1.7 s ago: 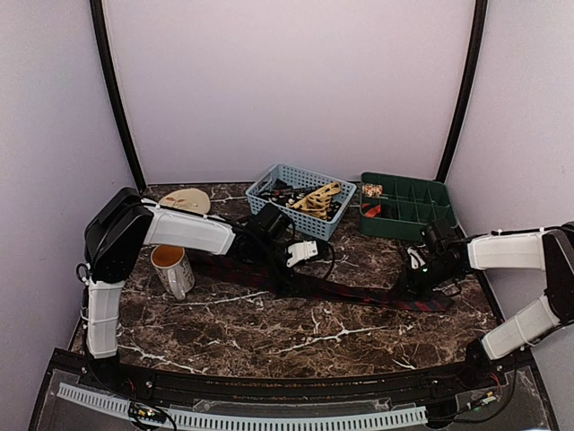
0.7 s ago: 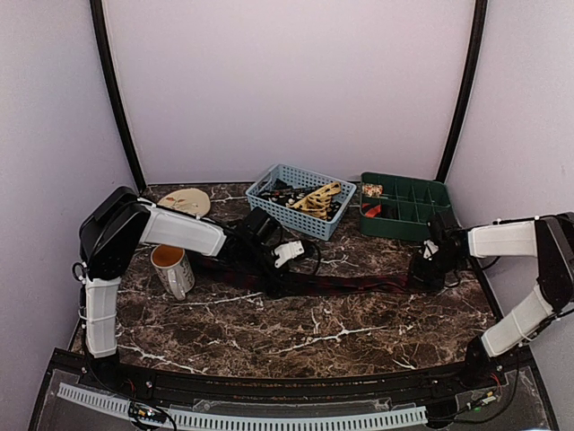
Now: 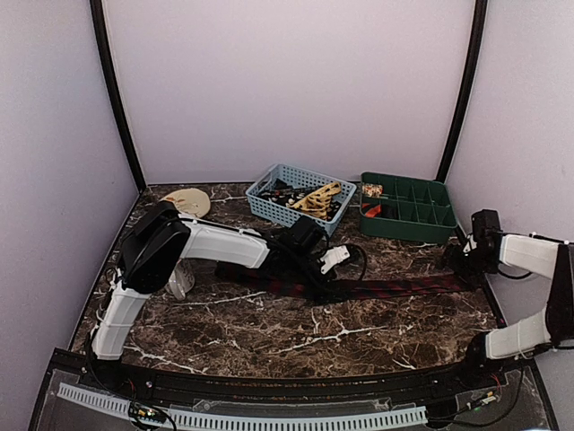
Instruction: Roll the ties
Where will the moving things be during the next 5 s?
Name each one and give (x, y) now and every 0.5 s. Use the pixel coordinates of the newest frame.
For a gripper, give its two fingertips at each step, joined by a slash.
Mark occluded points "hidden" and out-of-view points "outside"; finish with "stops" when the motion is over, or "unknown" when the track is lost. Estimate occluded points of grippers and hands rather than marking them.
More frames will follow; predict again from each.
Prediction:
red and navy striped tie: (344, 289) (344, 289) (344, 289) (344, 289) (345, 289) (346, 289) (346, 289) (349, 288) (354, 288) stops
robot's left gripper: (335, 276)/(344, 298) (286, 225)/(299, 249) (252, 256)/(262, 272) (256, 269)/(258, 273) (260, 257)/(261, 258) (247, 269)/(256, 292) (300, 269)/(306, 299) (345, 281)/(349, 300) (366, 279)/(371, 296) (297, 274)/(303, 299) (258, 276)/(264, 303)
robot's right gripper: (437, 266)/(456, 281) (402, 241)/(420, 250) (364, 258)/(377, 259) (362, 258)/(374, 259) (363, 258)/(375, 259) (363, 260)/(375, 260) (367, 261)/(379, 261) (399, 249)/(410, 255) (406, 243)/(416, 251) (393, 249)/(402, 255) (368, 254)/(378, 257)

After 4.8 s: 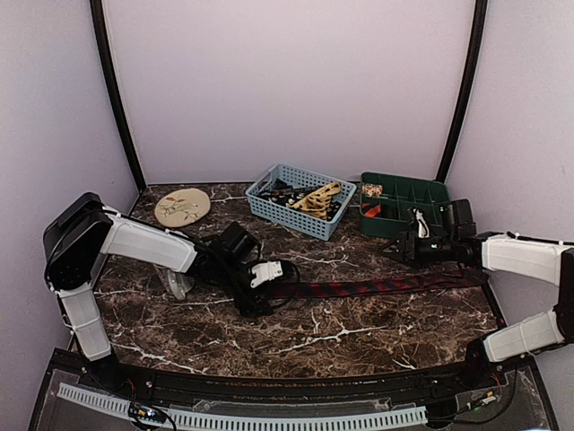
red and navy striped tie: (357, 288) (357, 288) (357, 288) (357, 288) (376, 286) (386, 286) stops
robot's left gripper: (266, 285)/(271, 312) (257, 275)/(261, 301) (264, 286)/(264, 294) (266, 284)/(268, 296) (299, 286)/(301, 296) (324, 283)/(326, 295) (284, 219)/(302, 247) (219, 170)/(249, 182) (217, 184)/(248, 195) (216, 186)/(247, 197) (221, 191)/(251, 202)
robot's right gripper: (379, 251)/(389, 256) (365, 256)/(376, 258) (365, 252)/(376, 253) (367, 245)/(379, 246) (387, 235)/(398, 237) (387, 237)/(398, 240) (362, 223)/(375, 225) (283, 264)/(295, 270) (243, 274)/(255, 286) (241, 271)/(254, 287) (243, 258)/(255, 278)

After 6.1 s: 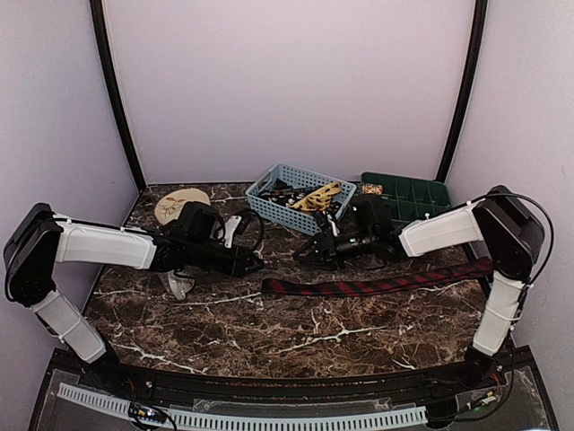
robot's left gripper: (255, 263)/(264, 265) (258, 286)/(266, 285) (263, 286)/(265, 286) (259, 278)/(259, 278) (253, 277)/(253, 277) (290, 275)/(290, 275) (290, 272)/(290, 272) (300, 274)/(300, 274) (306, 281)/(310, 281) (313, 280)/(313, 280) (307, 274)/(308, 274)
robot's right gripper: (294, 258)/(300, 263) (289, 274)/(291, 275) (281, 280)/(283, 281) (284, 288)/(285, 288) (286, 286)/(288, 287) (282, 287)/(283, 288) (295, 277)/(300, 278) (315, 272)/(320, 276) (315, 272)/(320, 278) (309, 280)/(315, 285) (312, 286)/(315, 288)

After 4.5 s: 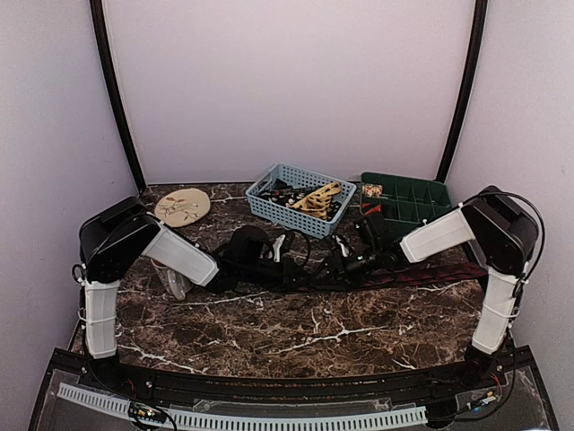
robot's left gripper: (313, 279)/(313, 279) (307, 277)/(307, 277) (281, 252)/(294, 261) (288, 272)/(295, 295) (294, 281)/(297, 293) (294, 281)/(297, 292) (293, 280)/(297, 291) (289, 267)/(295, 287) (296, 273)/(299, 282) (300, 278)/(300, 281) (311, 282)/(311, 283)
robot's right gripper: (310, 281)/(316, 285) (312, 286)/(315, 288) (313, 285)/(316, 287) (314, 285)/(316, 286) (312, 280)/(317, 283) (305, 270)/(314, 276) (307, 278)/(307, 278) (315, 277)/(315, 277) (318, 266)/(326, 272) (316, 274)/(326, 284) (312, 271)/(320, 280)

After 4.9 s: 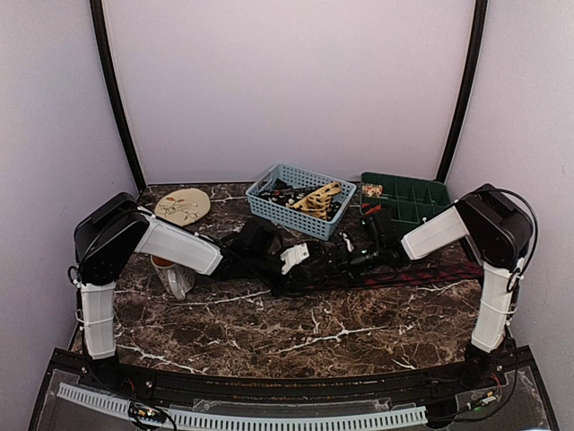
robot's left gripper: (311, 281)/(311, 282) (304, 275)/(308, 289) (303, 271)/(310, 294) (305, 283)/(306, 290) (296, 290)/(298, 296) (293, 287)/(296, 302) (291, 277)/(299, 297) (299, 254)/(314, 255) (302, 282)/(318, 271) (295, 291)/(311, 277) (306, 291)/(325, 283)
robot's right gripper: (312, 271)/(320, 281) (317, 283)/(317, 283) (317, 282)/(317, 282) (315, 272)/(322, 280) (310, 279)/(315, 284) (315, 289)/(315, 289) stops

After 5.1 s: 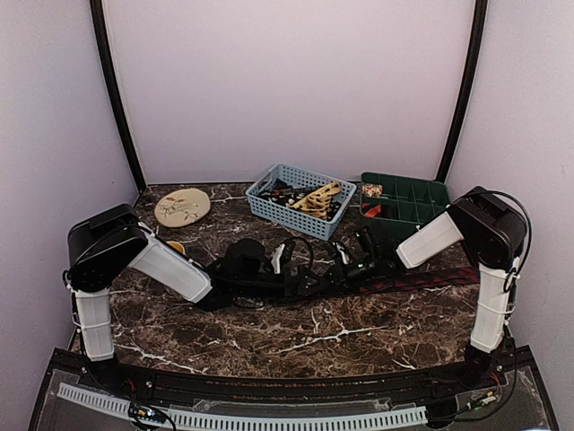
robot's left gripper: (308, 291)/(327, 284) (289, 288)/(307, 277) (283, 258)/(300, 281) (301, 283)/(304, 305) (296, 292)/(298, 303) (296, 292)/(297, 303) (296, 292)/(297, 304) (274, 276)/(284, 294) (267, 285)/(276, 309) (280, 293)/(282, 309) (295, 288)/(297, 299)
robot's right gripper: (315, 289)/(315, 289) (315, 289)/(315, 289) (315, 289)/(315, 289) (315, 289)/(315, 289) (313, 292)/(315, 294) (310, 279)/(314, 281) (300, 294)/(301, 295) stops

